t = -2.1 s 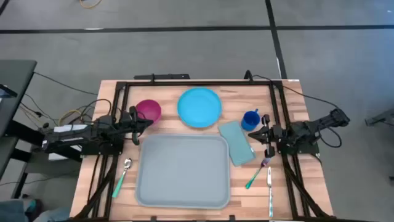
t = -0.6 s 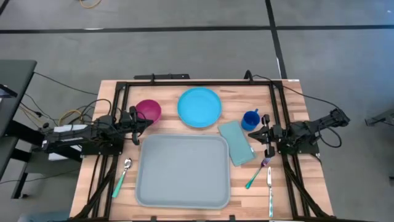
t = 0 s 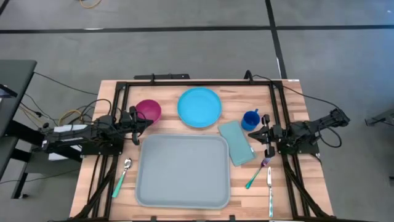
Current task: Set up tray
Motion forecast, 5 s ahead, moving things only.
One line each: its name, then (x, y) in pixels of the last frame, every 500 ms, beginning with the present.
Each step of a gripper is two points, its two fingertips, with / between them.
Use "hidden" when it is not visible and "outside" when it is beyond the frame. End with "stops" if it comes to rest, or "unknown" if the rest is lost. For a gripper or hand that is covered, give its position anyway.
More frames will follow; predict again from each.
robot's left gripper: (154, 121)/(154, 121) (154, 121)/(154, 121) (154, 121)/(154, 121) (154, 121)/(154, 121) (150, 113)/(150, 113) (147, 111)/(147, 111) (153, 119)/(153, 119) (154, 123)/(154, 123) (154, 121)/(154, 121) (149, 108)/(149, 108) (147, 106)/(147, 106)
robot's right gripper: (248, 135)/(248, 135) (248, 135)/(248, 135) (248, 135)/(248, 135) (248, 135)/(248, 135) (248, 135)/(248, 135) (248, 135)/(248, 135) (248, 135)/(248, 135) (248, 135)/(248, 135) (250, 133)/(250, 133) (254, 128)/(254, 128) (254, 126)/(254, 124)

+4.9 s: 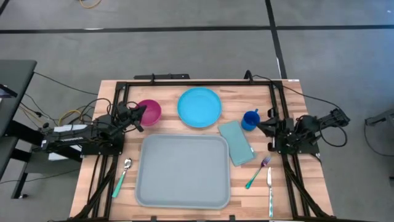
dark blue cup: (251, 120) (251, 120) (251, 120) hidden hidden hidden hidden (216, 146) (217, 147) stops
robot's left gripper: (147, 106)/(147, 106) (147, 106)/(147, 106) (140, 99)/(140, 99) (136, 97)/(136, 97) (135, 96)/(135, 96) (138, 97)/(138, 97) (138, 97)/(138, 97) (138, 98)/(138, 98) (141, 101)/(141, 101) stops
robot's right gripper: (255, 125)/(255, 124) (250, 116)/(252, 112) (243, 119)/(246, 115) (246, 123)/(250, 119) (245, 127)/(248, 123) (245, 123)/(245, 123) (219, 139)/(219, 138) (217, 156)/(217, 156) (215, 156)/(215, 154) (220, 154)/(220, 152) (215, 149)/(214, 146)

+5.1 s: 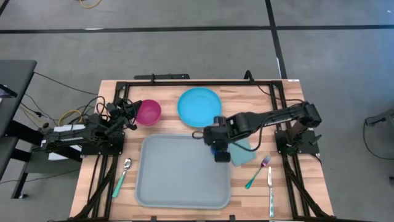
light blue plate: (199, 107) (199, 107) (199, 107) (199, 107) (199, 107) (199, 107) (199, 107) (200, 107) (200, 106) (199, 107) (192, 119)
robot's right gripper: (212, 142)/(212, 139) (200, 128)/(201, 126) (192, 125)/(193, 122) (191, 123)/(192, 120) (187, 126)/(188, 124) (188, 123)/(189, 121) (188, 122)/(189, 120) (187, 124)/(188, 122) stops

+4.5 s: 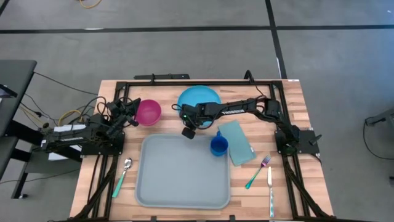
light blue plate: (199, 107) (192, 119) (184, 132) (185, 143) (187, 153) (189, 164) (189, 164) (189, 164) (190, 167) (192, 172) (192, 175)
robot's left gripper: (140, 99)/(140, 99) (140, 98)/(140, 98) (140, 98)/(140, 98) (140, 98)/(140, 98) (142, 100)/(142, 100) (147, 106)/(147, 106) stops
robot's right gripper: (188, 125)/(189, 123) (190, 124)/(190, 124) (182, 147)/(182, 147) (191, 181)/(191, 181) (192, 181)/(192, 181) (194, 189)/(194, 186) (190, 185)/(191, 182) (190, 180)/(190, 180) (197, 184)/(197, 184) (201, 192)/(201, 192) (194, 197)/(194, 197)

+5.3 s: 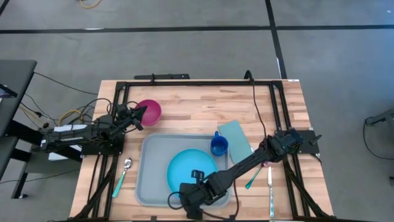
robot's left gripper: (147, 106)/(147, 106) (147, 106)/(147, 106) (147, 106)/(147, 106) (147, 106)/(147, 106) (147, 106)/(147, 106) (147, 106)/(147, 106) (147, 106)/(147, 106) (147, 106)/(147, 106) (146, 105)/(146, 105) (136, 102)/(137, 105) (138, 101)/(142, 106)
robot's right gripper: (188, 196)/(188, 196) (187, 188)/(187, 188) (192, 173)/(192, 173) (206, 171)/(206, 171) (205, 172)/(206, 170) (204, 171)/(205, 168) (206, 173)/(207, 170) (215, 165)/(216, 162) (219, 161)/(220, 158) (241, 148)/(242, 144) (239, 157)/(240, 154)

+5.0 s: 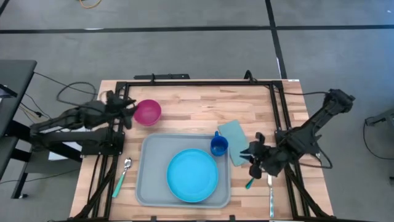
magenta bowl: (147, 112) (147, 112) (147, 112) (147, 112) (155, 114) (175, 152) (185, 181) (192, 175) stops
robot's left gripper: (138, 101)/(142, 106) (153, 116)/(156, 120) (157, 122)/(160, 127) (156, 119)/(158, 123) (162, 126)/(162, 126) (177, 169)/(177, 169) (179, 195)/(179, 195) (187, 190)/(187, 191) (190, 186)/(189, 190) (186, 191)/(184, 196) (192, 187)/(190, 192)
robot's right gripper: (239, 157)/(240, 154) (229, 165)/(229, 162) (227, 162)/(227, 159) stops

